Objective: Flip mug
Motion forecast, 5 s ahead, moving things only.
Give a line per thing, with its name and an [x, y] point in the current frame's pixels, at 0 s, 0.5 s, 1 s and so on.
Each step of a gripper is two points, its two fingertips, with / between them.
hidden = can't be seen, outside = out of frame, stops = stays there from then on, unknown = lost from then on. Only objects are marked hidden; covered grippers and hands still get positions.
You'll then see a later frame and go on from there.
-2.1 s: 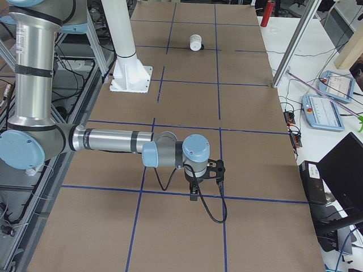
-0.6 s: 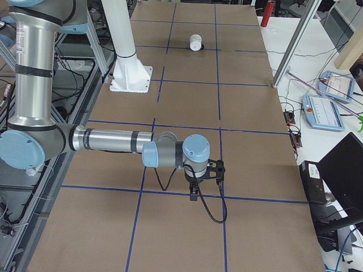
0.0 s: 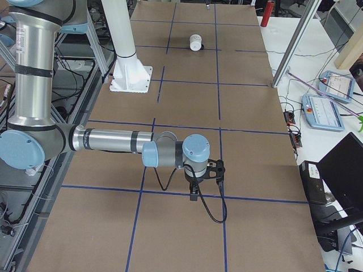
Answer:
right gripper: [208, 9]/[209, 7] [208, 18]/[210, 18] [205, 23]/[209, 21] [203, 28]/[207, 24] [201, 33]/[204, 27] [196, 35]/[200, 30] [193, 37]/[196, 32] [195, 38]/[198, 34] [197, 39]/[199, 36] [199, 39]/[200, 37] [203, 42]/[204, 41]

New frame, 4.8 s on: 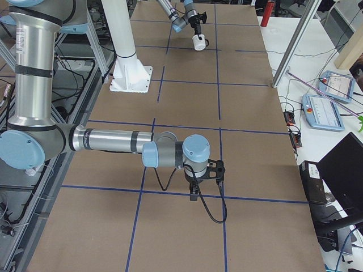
white mug with black handle: [200, 42] [205, 48] [210, 55] [209, 64] [208, 73] [206, 75] [203, 77] stops
right gripper: [200, 40]/[201, 38] [207, 47]/[208, 45] [214, 55]/[213, 52] [213, 67]/[214, 64] [212, 77]/[214, 74] [210, 80]/[212, 77] [208, 82]/[210, 79] [208, 78]/[210, 75] [210, 65]/[213, 62] outside outside

